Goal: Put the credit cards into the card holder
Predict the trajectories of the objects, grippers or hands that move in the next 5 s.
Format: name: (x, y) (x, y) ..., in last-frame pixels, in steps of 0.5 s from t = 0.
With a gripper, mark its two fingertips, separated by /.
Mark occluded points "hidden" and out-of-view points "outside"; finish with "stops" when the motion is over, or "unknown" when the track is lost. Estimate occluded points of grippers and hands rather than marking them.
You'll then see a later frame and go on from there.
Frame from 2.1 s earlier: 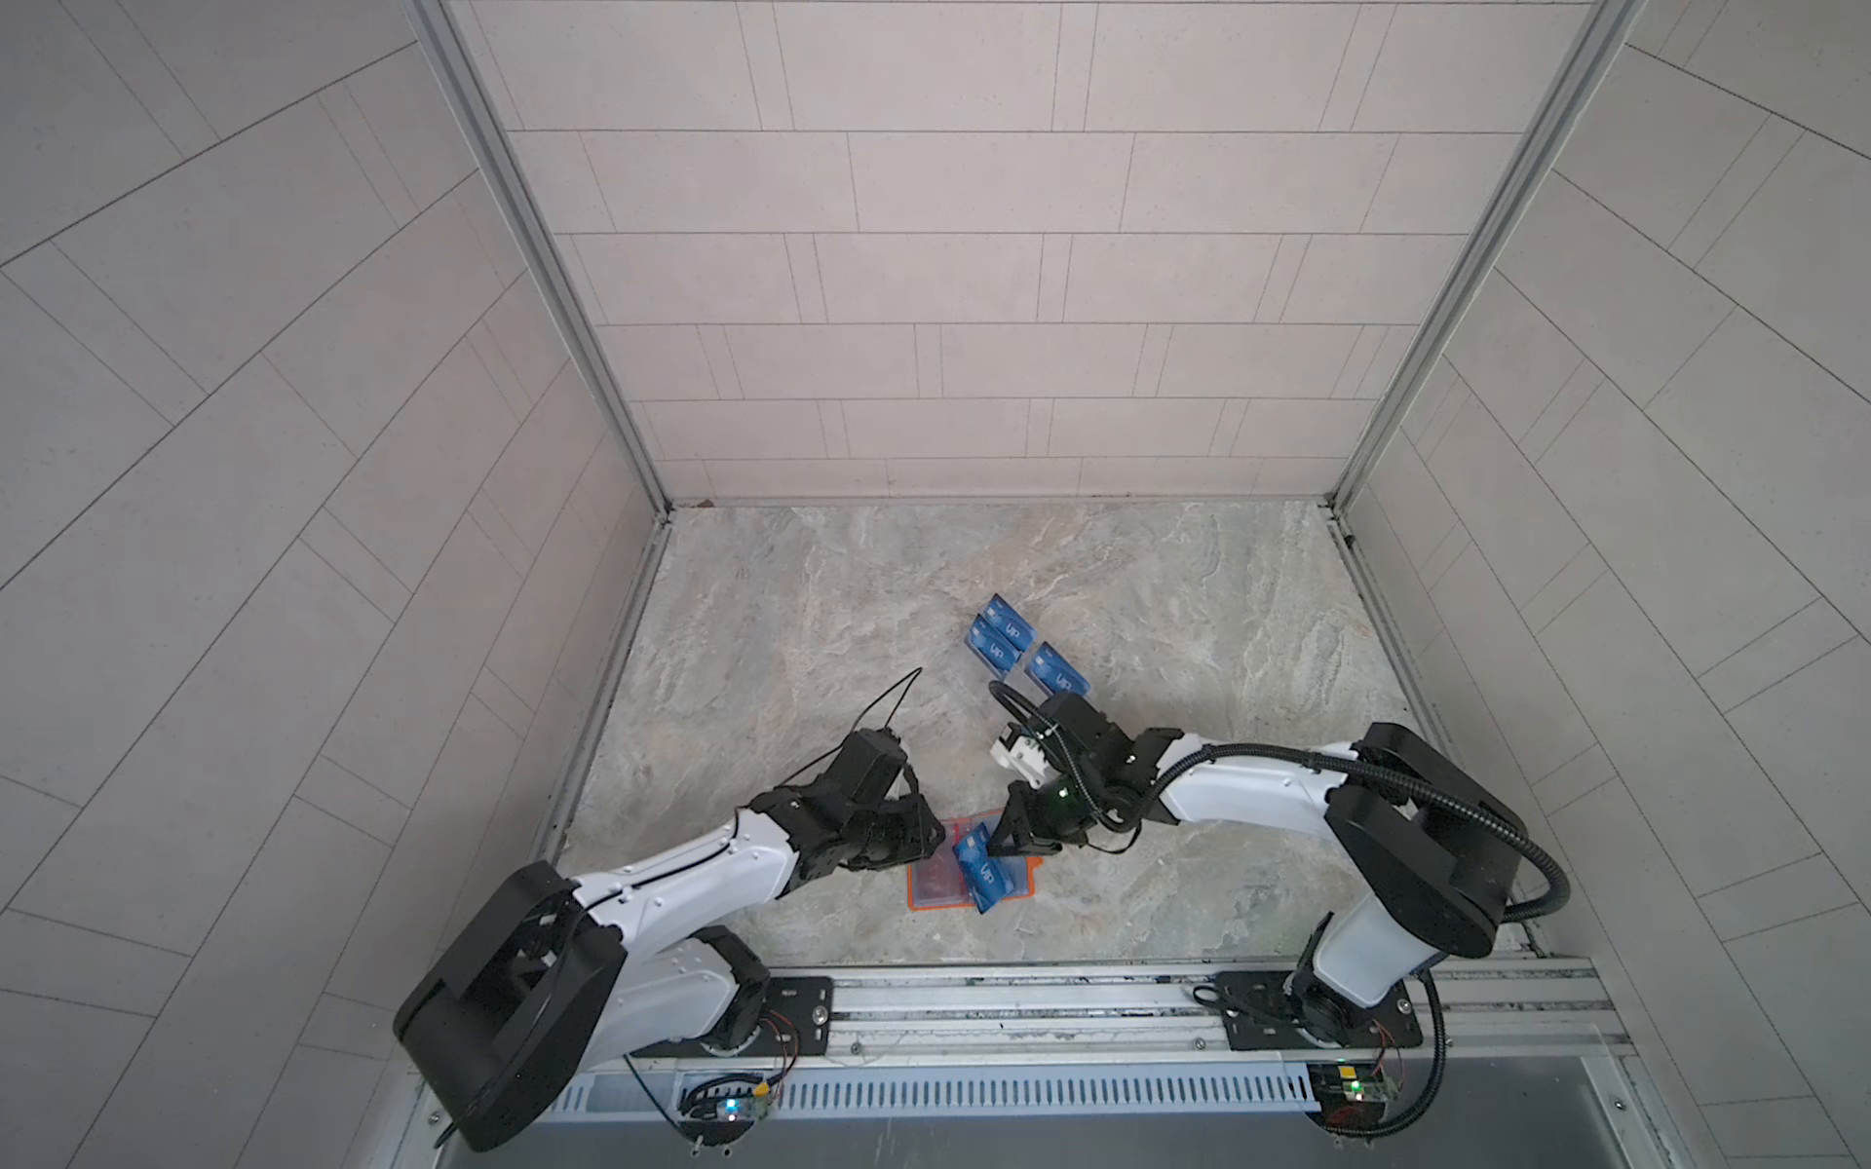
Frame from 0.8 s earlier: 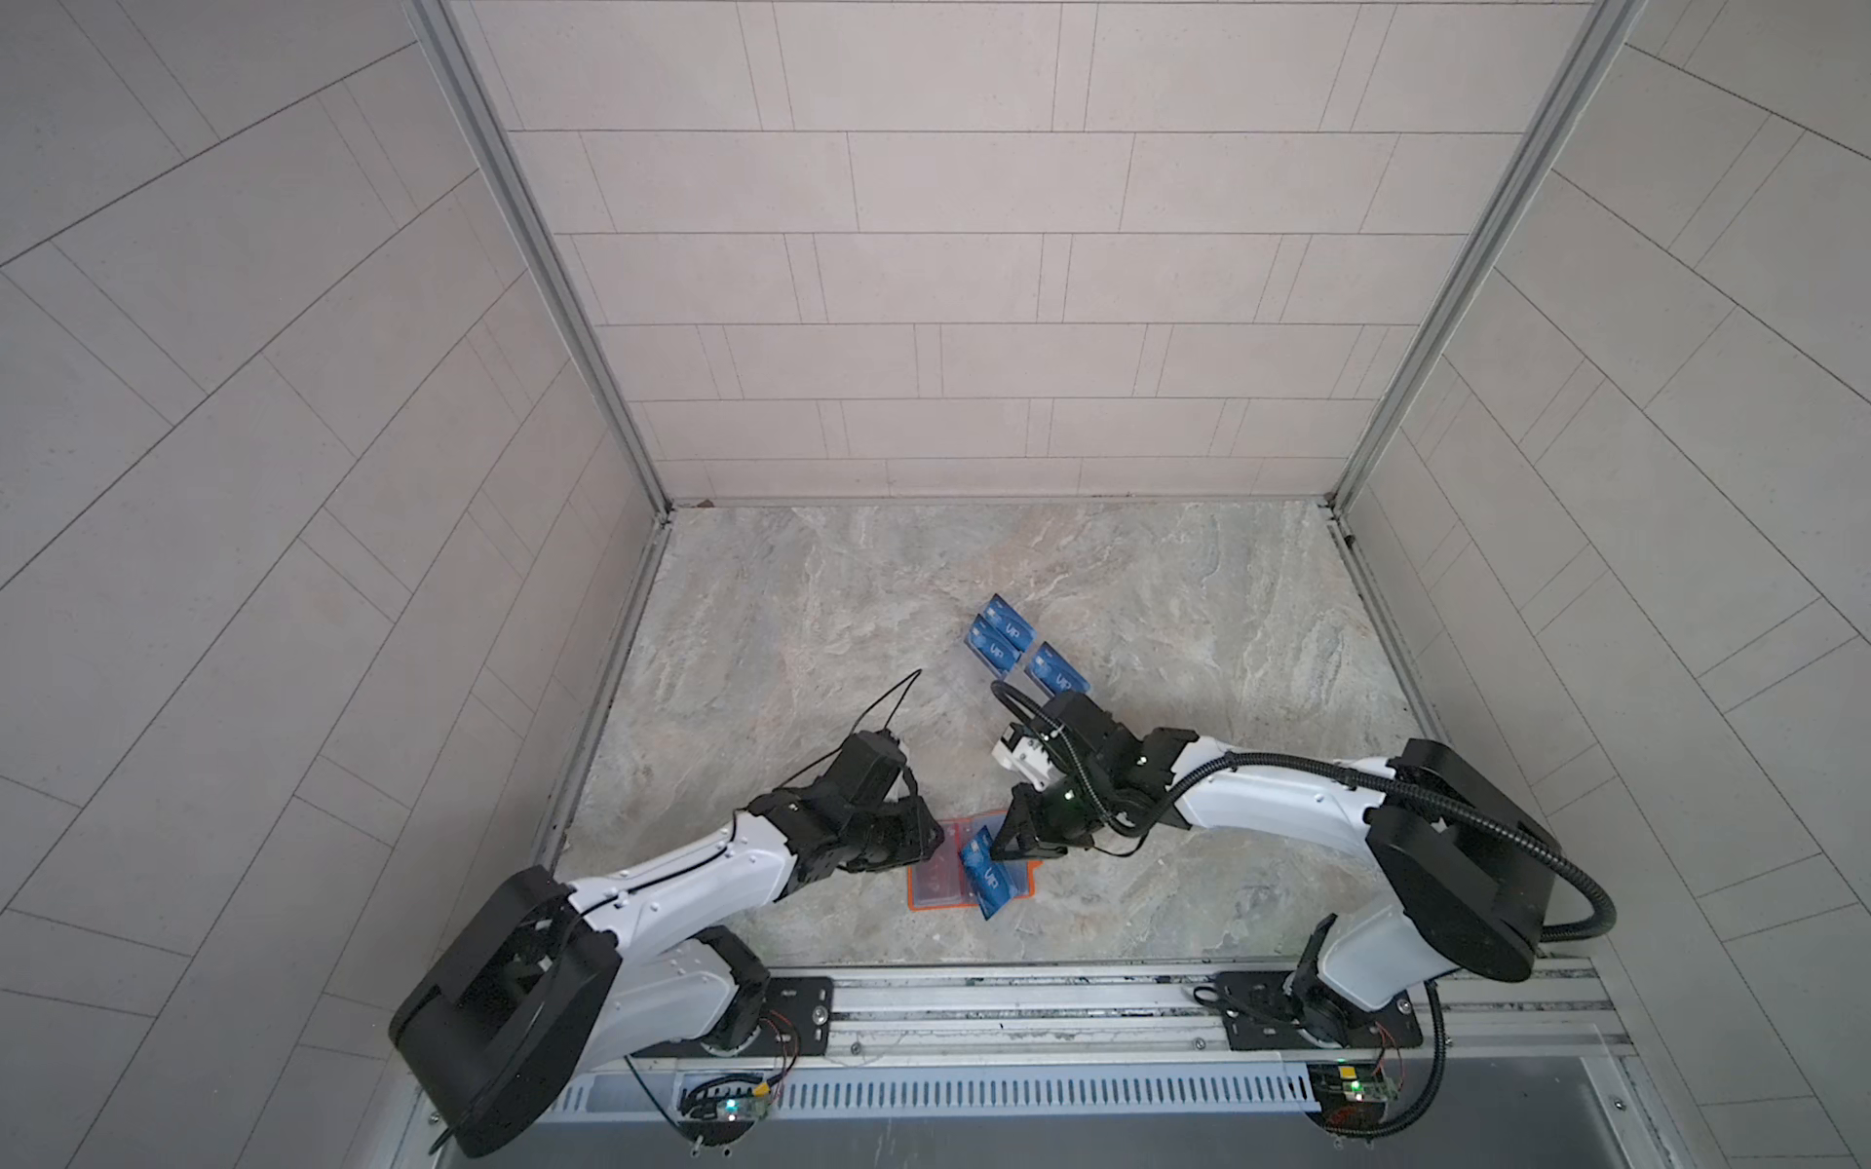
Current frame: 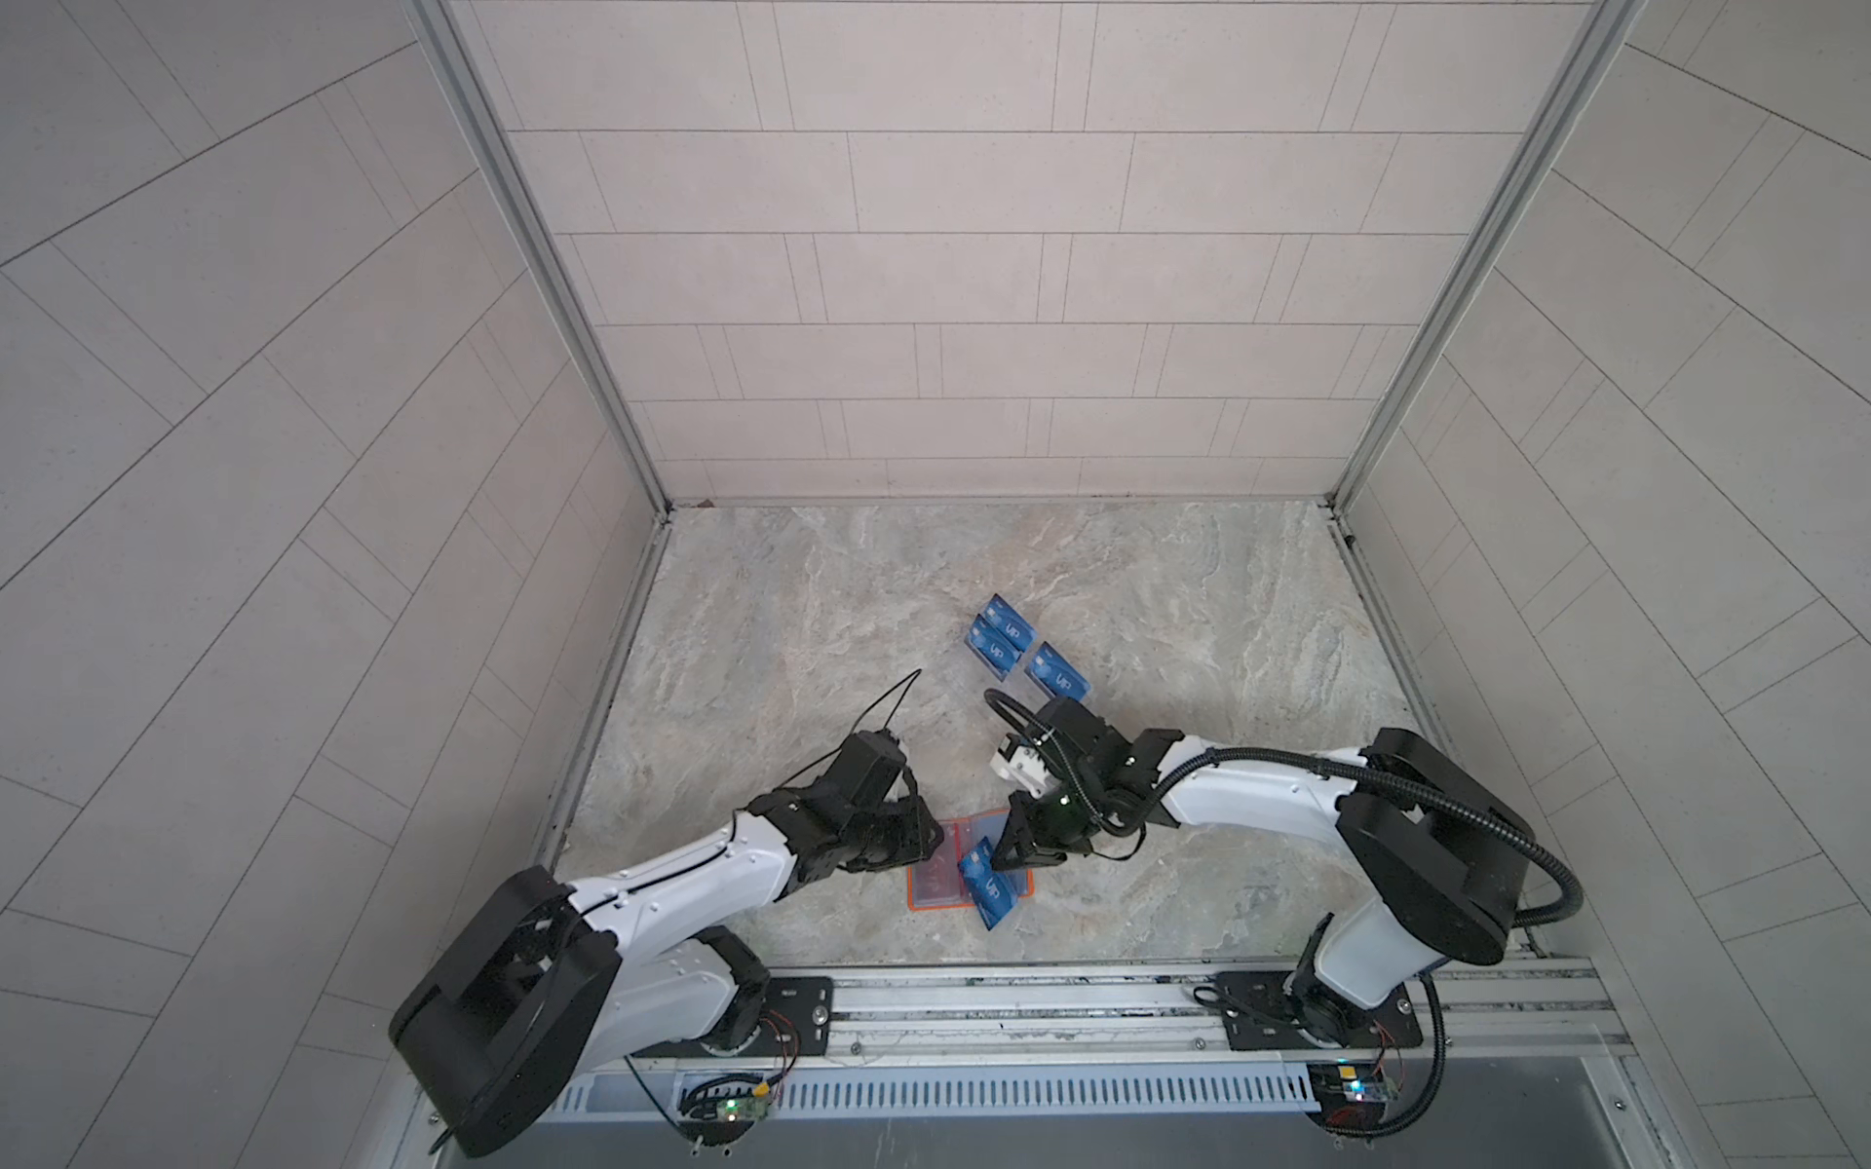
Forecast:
blue credit card: (985, 883) (976, 877) (968, 856) (965, 850) (963, 851) (967, 854) (962, 856) (962, 856) (965, 856) (952, 858) (942, 859)
right gripper: (991, 859)/(1000, 868) (982, 853)/(991, 862) (973, 836)/(982, 845) (971, 833)/(979, 842) (974, 835)/(982, 847) (982, 846)/(991, 857) (966, 850)/(977, 862) (962, 845)/(974, 857) (965, 853)/(976, 864) (948, 855)/(960, 867) (940, 859)/(952, 870)

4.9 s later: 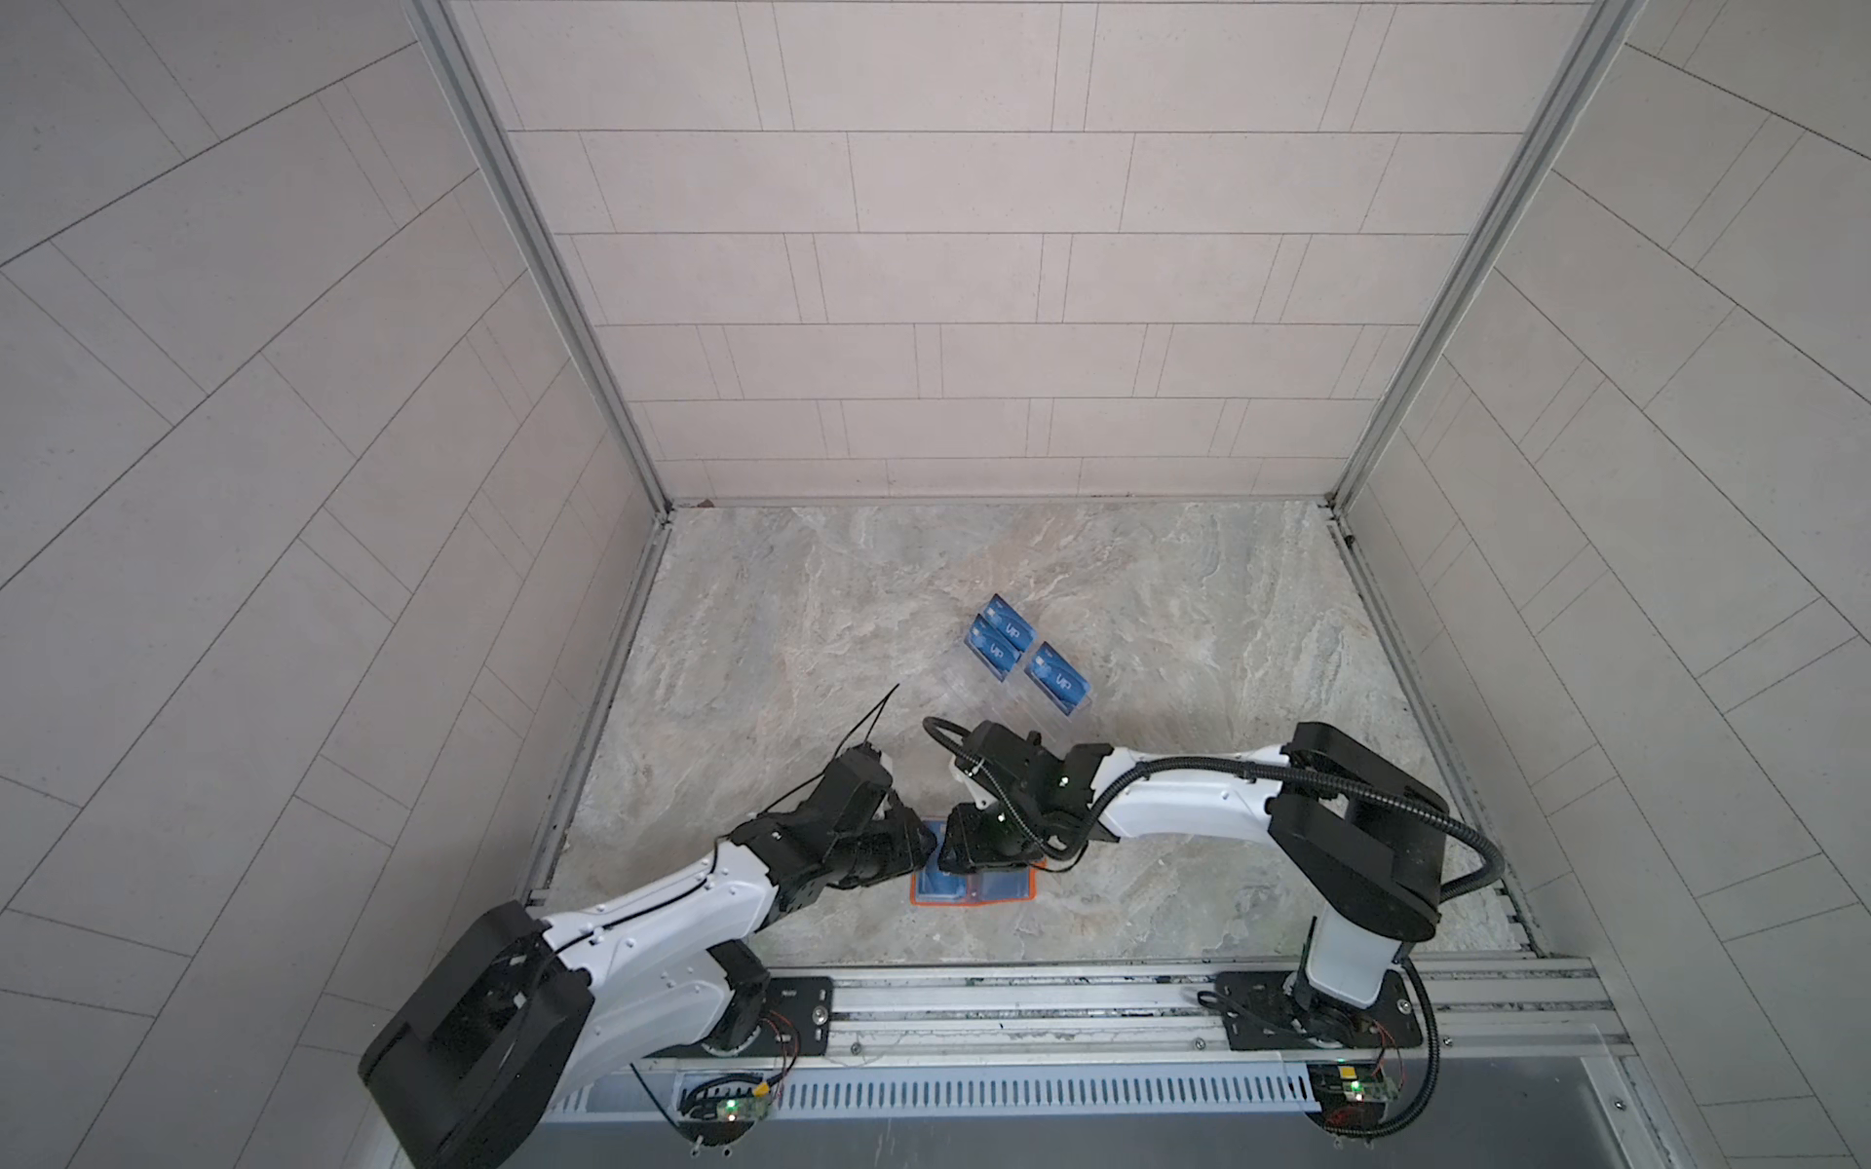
left gripper: (935, 842)/(921, 865) (932, 844)/(919, 865) (939, 845)/(927, 865) (951, 845)/(938, 865) (959, 846)/(944, 865) (964, 847)/(949, 864) (976, 840)/(959, 857) (981, 841)/(965, 859) (962, 835)/(948, 855) (967, 835)/(951, 853) (989, 834)/(972, 852)
right gripper: (938, 859)/(950, 871) (950, 855)/(962, 867) (959, 856)/(971, 868) (972, 861)/(984, 872) (995, 857)/(1008, 870) (1008, 853)/(1023, 868) (1007, 853)/(1021, 868) (1006, 853)/(1020, 868) (1018, 844)/(1035, 861) (1022, 840)/(1040, 857) (1034, 830)/(1053, 849)

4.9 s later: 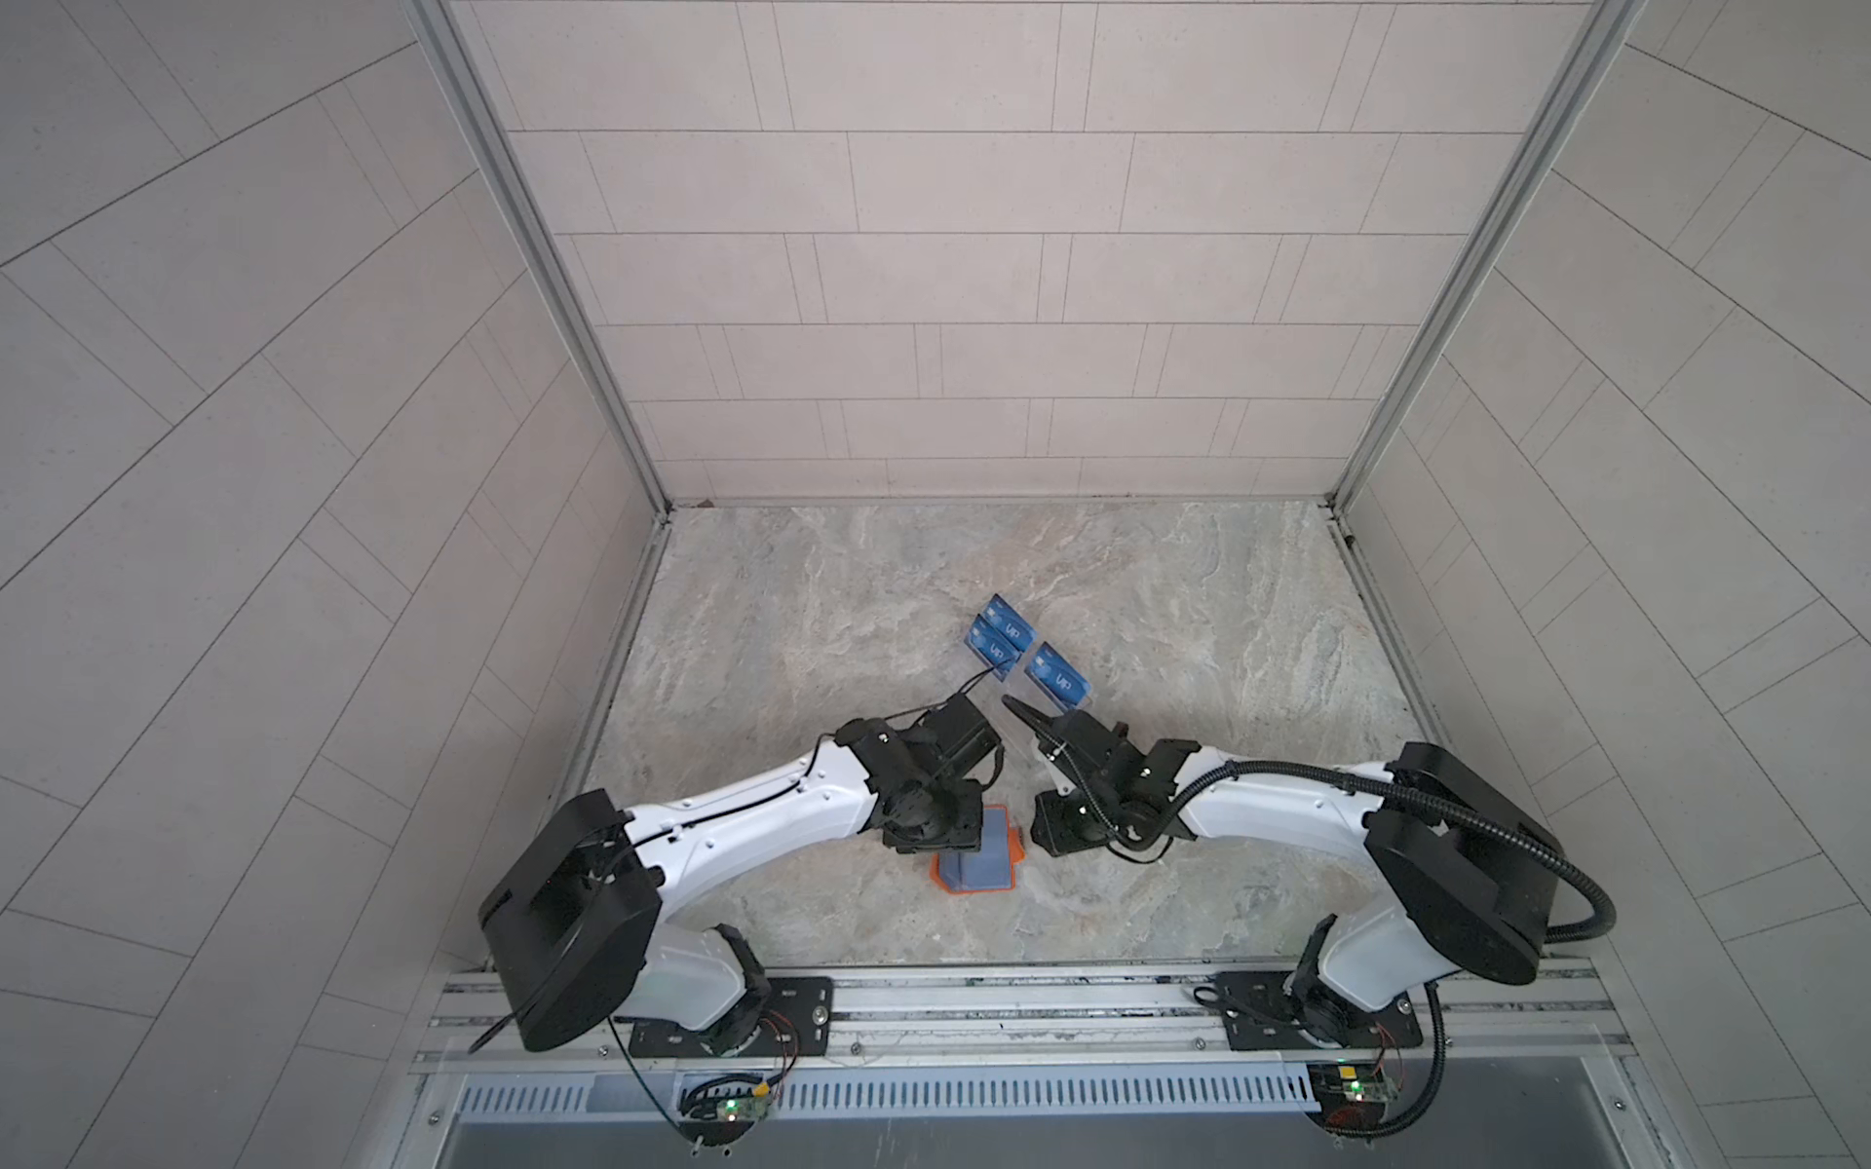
left gripper: (979, 836)/(962, 853) (1017, 830)/(1000, 848) (1021, 829)/(1001, 848) (1025, 827)/(1002, 848) (1013, 831)/(993, 852) (996, 836)/(980, 857) (979, 842)/(968, 862) stops
right gripper: (1032, 836)/(1049, 853) (1038, 812)/(1064, 839) (1027, 836)/(1052, 863) (1017, 860)/(1040, 887) (1012, 867)/(1033, 892) (1009, 869)/(1027, 893) (1006, 871)/(1020, 894) (1005, 856)/(1019, 879) (1004, 842)/(1018, 863) stops

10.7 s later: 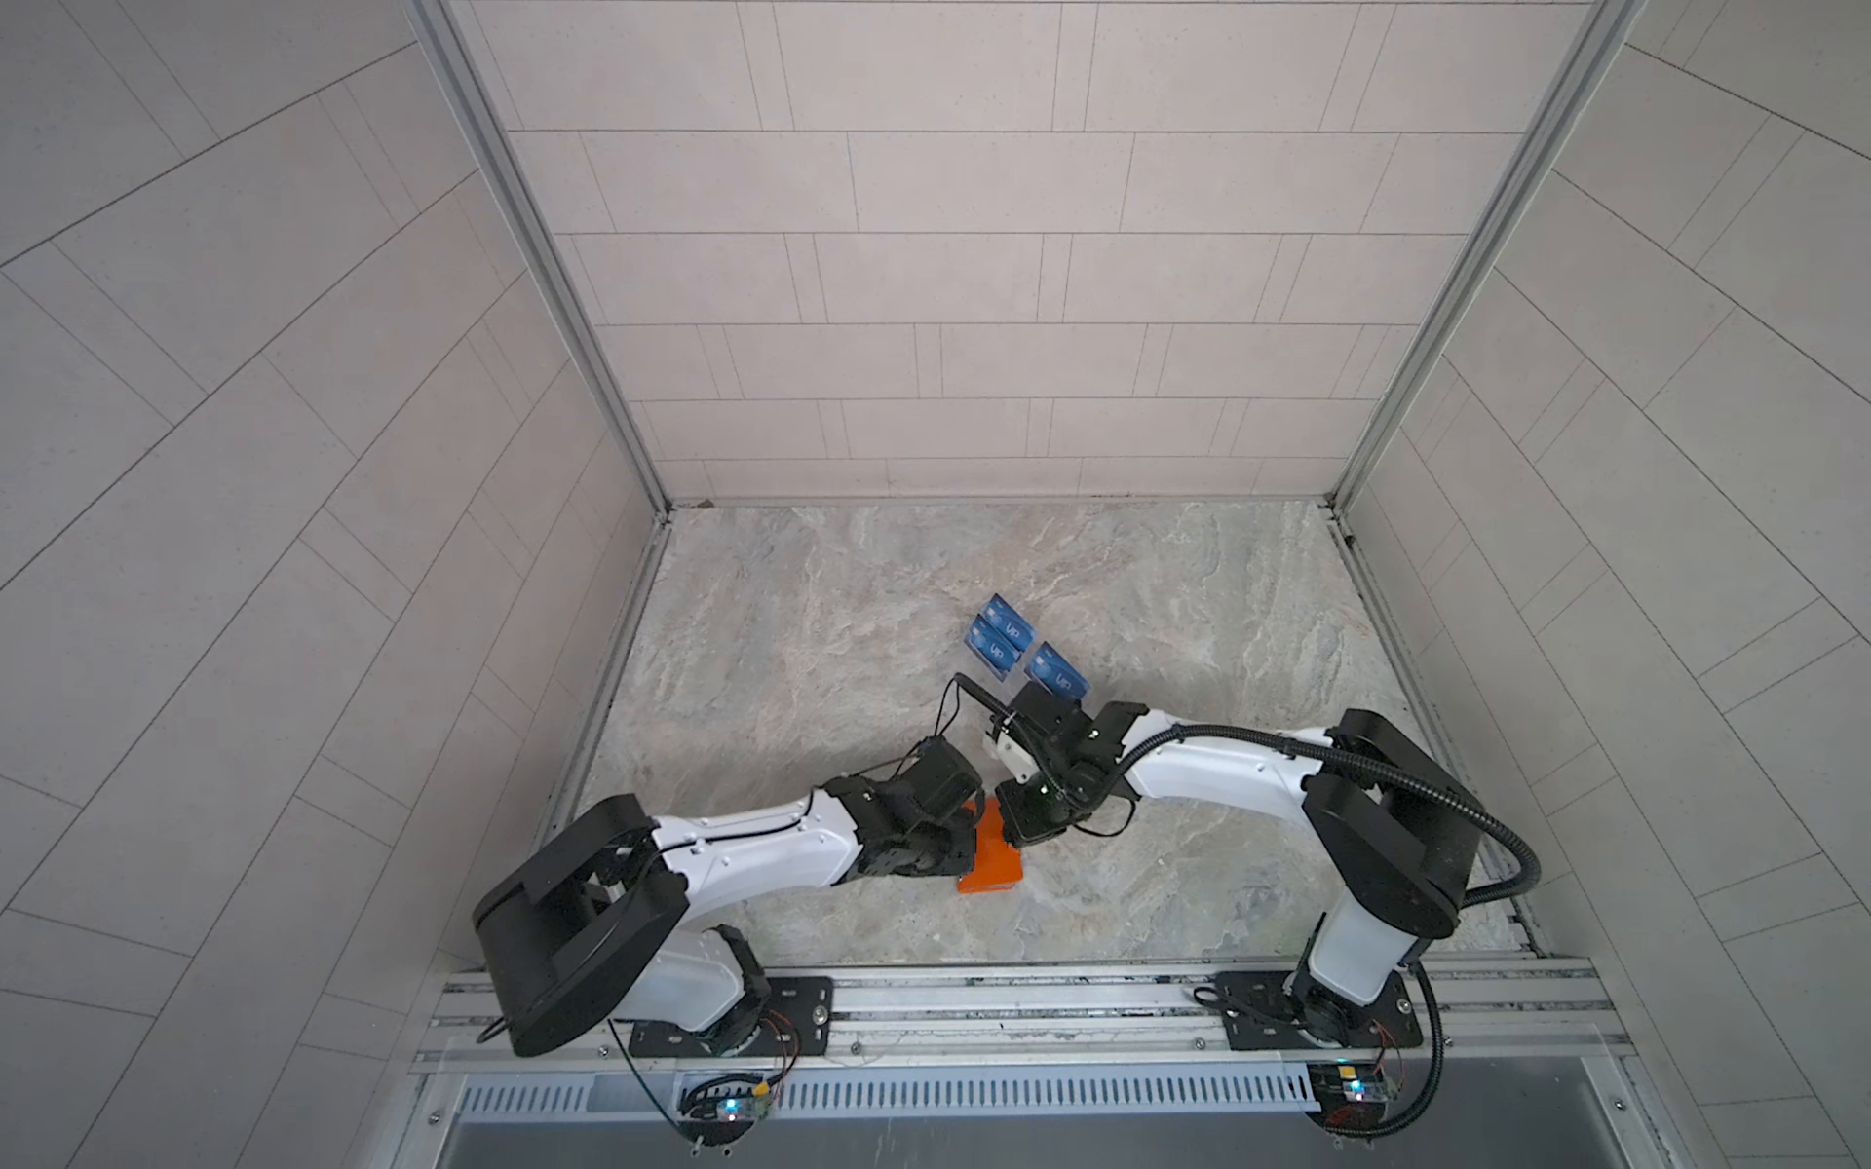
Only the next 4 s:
left gripper: (973, 850)/(962, 874) (971, 853)/(959, 876) (974, 852)/(962, 876) (967, 833)/(947, 855) (873, 758)/(812, 776) (796, 697)/(702, 713) (793, 684)/(694, 702) (806, 650)/(710, 667) (801, 643)/(707, 660)
right gripper: (1003, 827)/(1014, 845) (1000, 827)/(1012, 845) (999, 826)/(1011, 844) (1016, 806)/(1042, 822) (1127, 715)/(1192, 726) (1219, 652)/(1319, 658) (1227, 683)/(1337, 691) (1212, 667)/(1317, 673) (1207, 660)/(1313, 666)

